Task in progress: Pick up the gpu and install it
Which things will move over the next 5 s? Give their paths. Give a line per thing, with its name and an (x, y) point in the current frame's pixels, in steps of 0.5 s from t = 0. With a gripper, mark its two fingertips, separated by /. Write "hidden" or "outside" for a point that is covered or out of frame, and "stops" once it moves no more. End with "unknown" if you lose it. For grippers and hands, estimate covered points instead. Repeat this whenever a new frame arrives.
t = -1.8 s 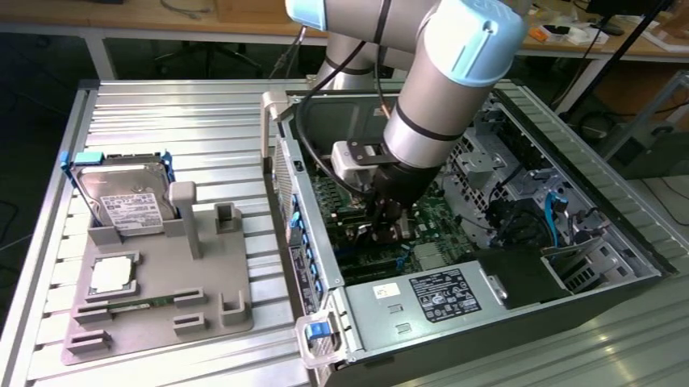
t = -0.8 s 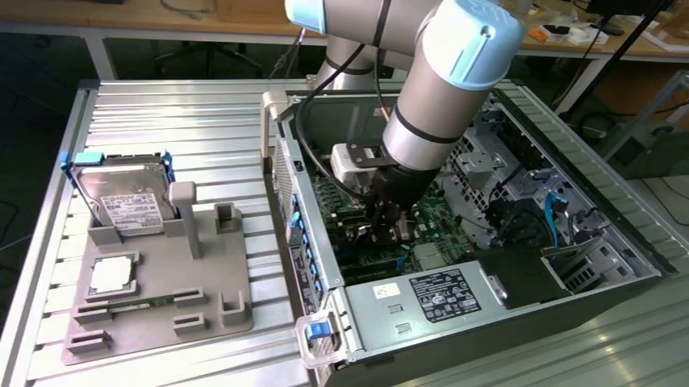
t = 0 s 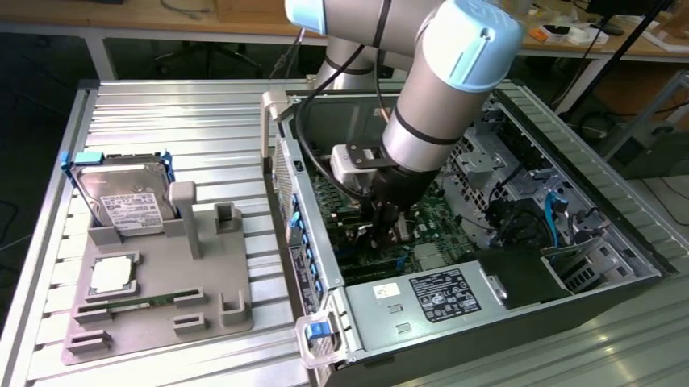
gripper: (362, 231)/(368, 246) (364, 217)/(373, 243) (367, 208)/(377, 233) (371, 199)/(381, 223) (374, 207)/(378, 216) (376, 211)/(376, 211) (376, 211)/(376, 211) (376, 211)/(376, 211) (375, 212)/(375, 212) (375, 215)/(375, 216) (373, 219)/(374, 219)

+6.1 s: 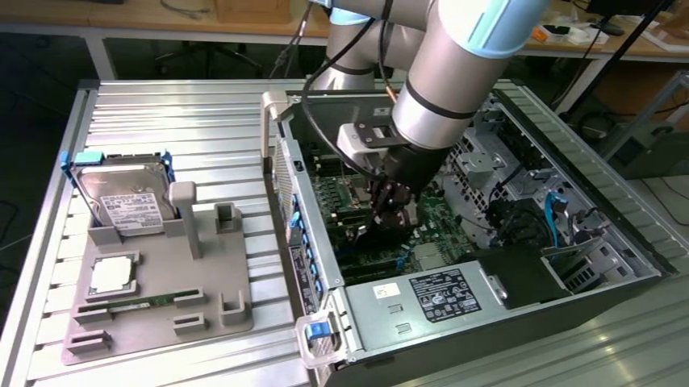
gripper: (371, 225)/(371, 225) (360, 224)/(360, 224) (345, 223)/(346, 223) (336, 215)/(337, 216) (313, 214)/(313, 214) (315, 212)/(315, 212) (317, 209)/(317, 209) (317, 208)/(317, 208) (316, 208)/(316, 209) (313, 210)/(313, 211) (314, 214)/(314, 214)

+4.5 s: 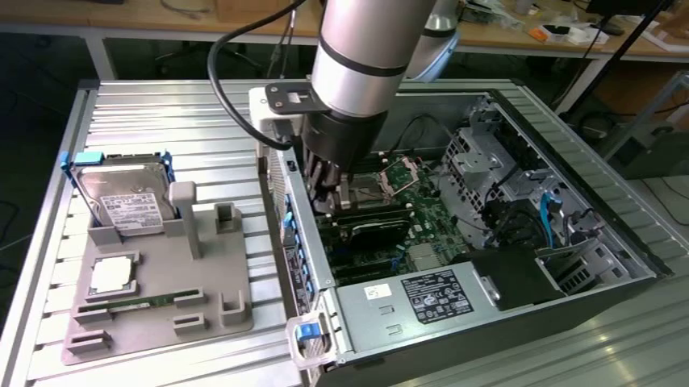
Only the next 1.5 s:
gripper: (313, 210)/(313, 211) (314, 214)/(314, 214) (331, 210)/(331, 210) (343, 209)/(343, 209)

